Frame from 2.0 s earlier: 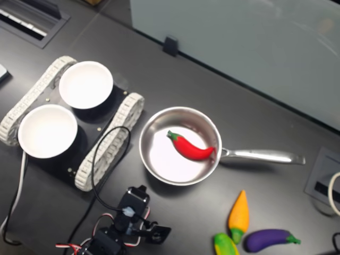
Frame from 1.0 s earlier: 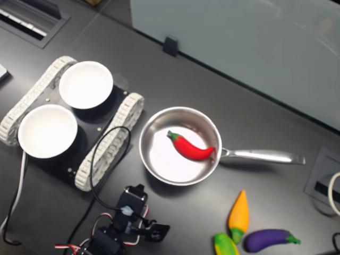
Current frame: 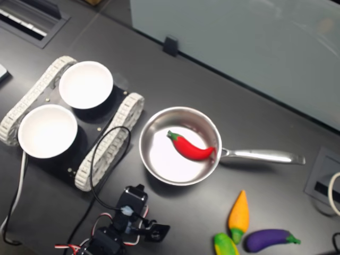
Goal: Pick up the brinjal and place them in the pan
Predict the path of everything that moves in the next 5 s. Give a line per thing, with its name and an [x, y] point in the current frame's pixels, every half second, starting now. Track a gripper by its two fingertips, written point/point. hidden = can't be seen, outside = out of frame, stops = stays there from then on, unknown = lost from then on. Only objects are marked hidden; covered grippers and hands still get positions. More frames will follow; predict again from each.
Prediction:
robot's right gripper: [140, 185]/[140, 186] [142, 184]/[141, 185] [140, 187]/[139, 188] [141, 185]/[140, 185] [147, 184]/[146, 184] [157, 184]/[157, 184] [175, 186]/[174, 186] [197, 193]/[196, 194] [218, 200]/[215, 201] [234, 205]/[226, 207] [254, 208]/[230, 213]

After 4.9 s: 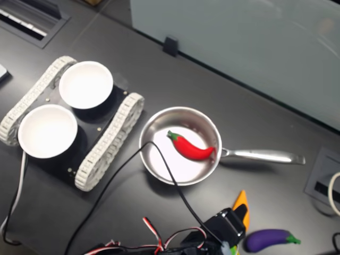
robot's right gripper: [250, 208]/[230, 212] [267, 218]/[235, 222] [275, 228]/[242, 231] [284, 234]/[250, 238] [293, 239]/[250, 244] [292, 245]/[251, 250] [299, 251]/outside [303, 253]/outside [297, 250]/outside [279, 242]/[243, 253] [270, 236]/[236, 249]

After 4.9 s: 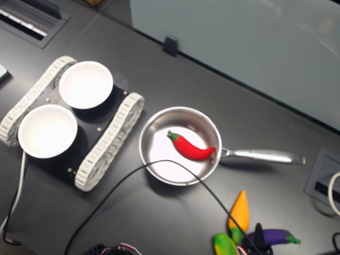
purple toy eggplant: [270, 239] [270, 239] [270, 239] [271, 238] [272, 240] [273, 244] [275, 248] [286, 249] [299, 242] [300, 233] [288, 217]
robot's right gripper: [270, 237]/[236, 249] [264, 237]/[231, 249] [268, 239]/[237, 250] [265, 239]/[239, 249] [253, 243]/[241, 248] [247, 243]/[241, 246] [250, 242]/[244, 243] [268, 242]/[261, 243] [288, 235]/[281, 236] [298, 224]/[291, 224] [293, 208]/[286, 208]

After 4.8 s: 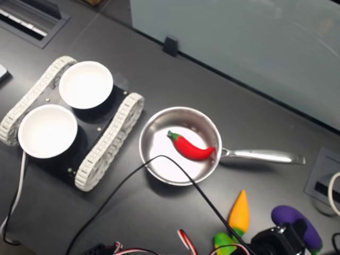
purple toy eggplant: [299, 227] [272, 202] [246, 176] [218, 152] [194, 139] [184, 140] [182, 142] [179, 139] [176, 135] [174, 142] [172, 151]
robot's right gripper: [300, 219]/[292, 219] [281, 196]/[273, 197] [251, 167]/[245, 169] [219, 144]/[214, 147] [195, 131]/[192, 135] [184, 132]/[180, 136] [181, 135]/[178, 139] [181, 135]/[178, 139] [187, 127]/[173, 144] [187, 116]/[165, 145] [184, 116]/[163, 144]

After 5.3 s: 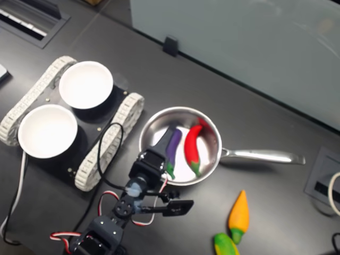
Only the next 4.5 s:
robot's right gripper: [176, 123]/[164, 140] [157, 143]/[157, 144] [142, 147]/[141, 147] [132, 162]/[132, 163] [138, 170]/[137, 171] [141, 179]/[140, 180] [140, 183]/[139, 183] [139, 186]/[138, 187] stops

